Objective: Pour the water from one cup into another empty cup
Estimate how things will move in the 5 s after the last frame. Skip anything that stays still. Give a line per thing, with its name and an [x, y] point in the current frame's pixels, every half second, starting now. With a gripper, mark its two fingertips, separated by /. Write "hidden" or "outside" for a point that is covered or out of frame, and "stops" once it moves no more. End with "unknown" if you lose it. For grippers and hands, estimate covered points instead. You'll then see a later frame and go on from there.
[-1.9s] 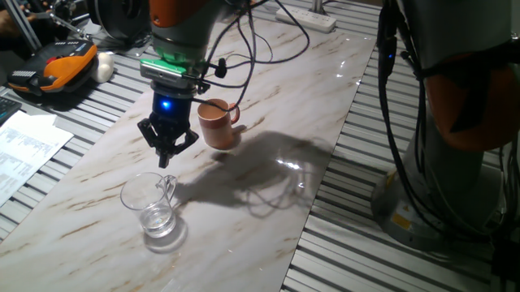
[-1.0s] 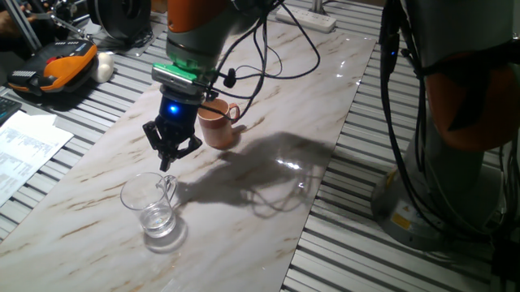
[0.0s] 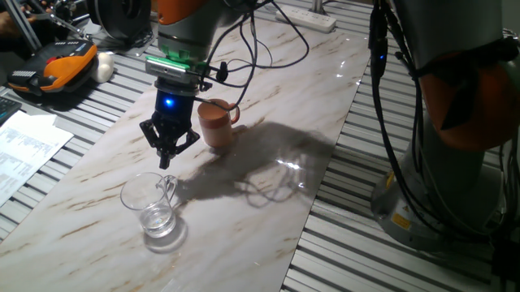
gripper: [163, 167]/[163, 167] [163, 168]/[163, 168] [160, 167]/[164, 168] [159, 167]/[166, 169] [157, 166]/[169, 170] [161, 169]/[173, 173] [164, 172]/[176, 176] [165, 174]/[176, 178] [165, 176]/[176, 180] [163, 178]/[174, 183] [165, 180]/[172, 183]

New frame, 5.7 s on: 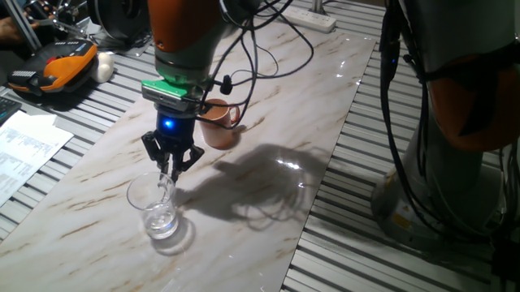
clear glass mug: [154, 204] [153, 201] [151, 194] [149, 187] [147, 181] [147, 174] [146, 163] [149, 152] [153, 141] [160, 130] [170, 120]
gripper: [164, 178]/[172, 181] [163, 175]/[170, 178] [160, 170]/[168, 172] [157, 161]/[165, 163] [156, 155]/[163, 157] [156, 150]/[164, 152] [155, 137]/[163, 139] [156, 127]/[164, 129] [160, 120]/[168, 122] [167, 108]/[175, 109] [177, 101]/[185, 102]

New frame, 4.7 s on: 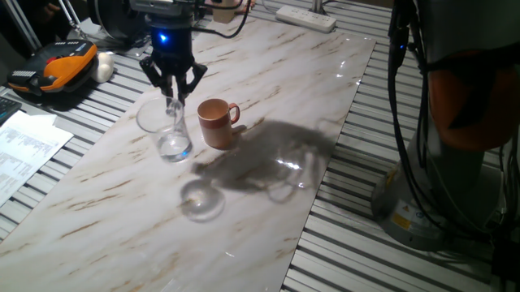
clear glass mug: [164, 127] [175, 114] [183, 103] [186, 100] [187, 96] stops
gripper: [171, 106]/[179, 107] [180, 94]/[188, 95] [185, 84]/[193, 85] [188, 78]/[196, 79] [190, 75]/[198, 76] stops

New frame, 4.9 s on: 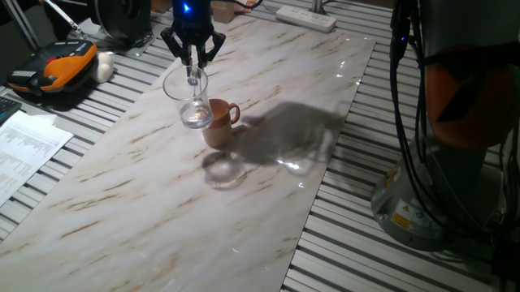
clear glass mug: [188, 96] [188, 96] [188, 93] [189, 86] [193, 78] [200, 69] [208, 60] [212, 56] [216, 55] [219, 55] [222, 54]
gripper: [191, 75]/[199, 76] [191, 75]/[199, 76] [191, 73]/[199, 74] [192, 65]/[200, 66] [195, 55]/[203, 56] [203, 45]/[211, 46] [208, 39]/[216, 40] [211, 37]/[219, 38] [213, 35]/[221, 35] [218, 35]/[225, 35] [220, 35]/[228, 35]

